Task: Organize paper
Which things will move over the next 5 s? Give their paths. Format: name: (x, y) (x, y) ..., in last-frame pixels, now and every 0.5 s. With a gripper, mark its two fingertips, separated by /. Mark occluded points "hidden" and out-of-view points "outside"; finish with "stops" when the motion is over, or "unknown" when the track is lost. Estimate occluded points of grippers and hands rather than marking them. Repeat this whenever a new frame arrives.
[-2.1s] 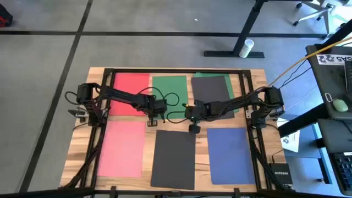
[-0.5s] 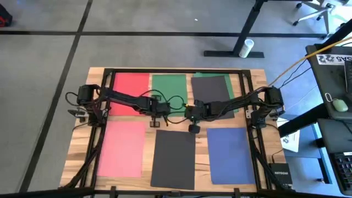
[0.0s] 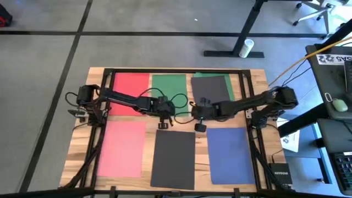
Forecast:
left gripper: (172, 126)/(173, 116) (177, 123)/(178, 115) (179, 120)/(179, 119) stops
right gripper: (194, 118)/(193, 107) (200, 122)/(200, 112) (201, 122)/(201, 113) (200, 122)/(202, 114) (202, 120)/(203, 113) (202, 119)/(204, 112) (202, 120)/(204, 112) (202, 120)/(203, 112) (200, 121)/(202, 113) (199, 122)/(200, 114) (198, 123)/(199, 115)

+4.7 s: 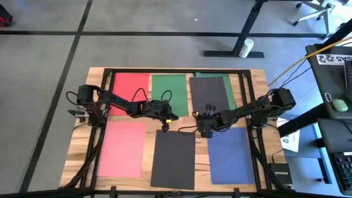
right gripper: (198, 123)/(200, 115) (197, 122)/(199, 115) (197, 122)/(198, 115) (196, 122)/(197, 114) (196, 121)/(197, 114) (196, 120)/(197, 113) (196, 118)/(197, 112) (196, 116)/(197, 112) stops

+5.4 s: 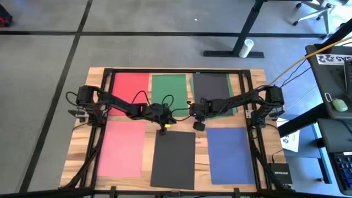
dark gray paper sheet: (212, 94) (205, 98) (198, 102) (192, 105) (191, 105) (190, 106) (187, 108) (184, 111) (181, 114) (177, 126) (171, 142)
left gripper: (177, 123)/(177, 121) (177, 124)/(177, 122) (177, 125)/(177, 122) (177, 125)/(177, 122) (178, 123)/(180, 117) (182, 121)/(182, 116) (182, 123)/(182, 118) (179, 126)/(179, 122) (176, 130)/(176, 127) (170, 144)/(170, 142) (162, 160)/(162, 157)
right gripper: (196, 113)/(196, 111) (192, 115)/(192, 113) (188, 117)/(188, 116) (184, 119)/(184, 118) (184, 119)/(184, 118) (184, 119)/(184, 117) (184, 120)/(184, 116) (186, 122)/(184, 115) (187, 123)/(185, 113) (189, 127)/(186, 113) (191, 132)/(187, 117)

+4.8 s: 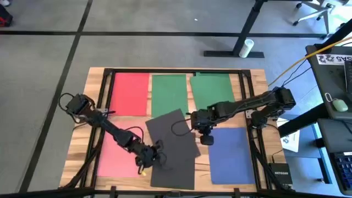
dark gray paper sheet: (173, 138) (169, 147) (168, 150) (171, 148) stops
left gripper: (164, 156)/(164, 154) (159, 164)/(160, 162) (156, 167)/(156, 164) (159, 165)/(159, 163) (160, 166)/(161, 162) (159, 167)/(161, 162) (159, 168)/(162, 161) (158, 164)/(162, 156) (157, 156)/(161, 148) (157, 148)/(159, 140) (162, 142)/(163, 135)
right gripper: (190, 130)/(186, 114) (191, 135)/(188, 122) (190, 134)/(186, 120) (190, 134)/(186, 120) (190, 134)/(186, 120) (190, 134)/(186, 120) (190, 134)/(186, 120) (190, 134)/(186, 121) stops

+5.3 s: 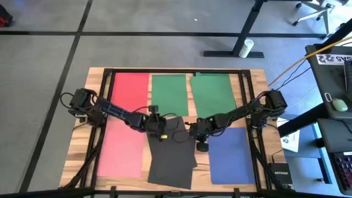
black paper sheet: (173, 156) (173, 156) (173, 156) (173, 156) (173, 156) (173, 157) (172, 157) (169, 151) (169, 149) stops
left gripper: (164, 137)/(166, 132) (167, 138)/(168, 133) (170, 137)/(171, 134) (171, 135)/(172, 131) (171, 137)/(172, 134) (172, 140)/(173, 136) (172, 141)/(173, 138) (171, 142)/(172, 138) (166, 141)/(168, 134) (160, 139)/(163, 130) (155, 138)/(157, 125)

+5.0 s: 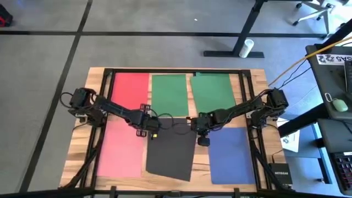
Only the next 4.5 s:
left gripper: (155, 138)/(157, 125) (154, 137)/(157, 124) (155, 138)/(158, 125) (156, 139)/(159, 125) (156, 139)/(159, 125) (156, 140)/(159, 127) (156, 141)/(159, 128) (157, 144)/(160, 131) (155, 148)/(159, 135) (152, 152)/(157, 138)

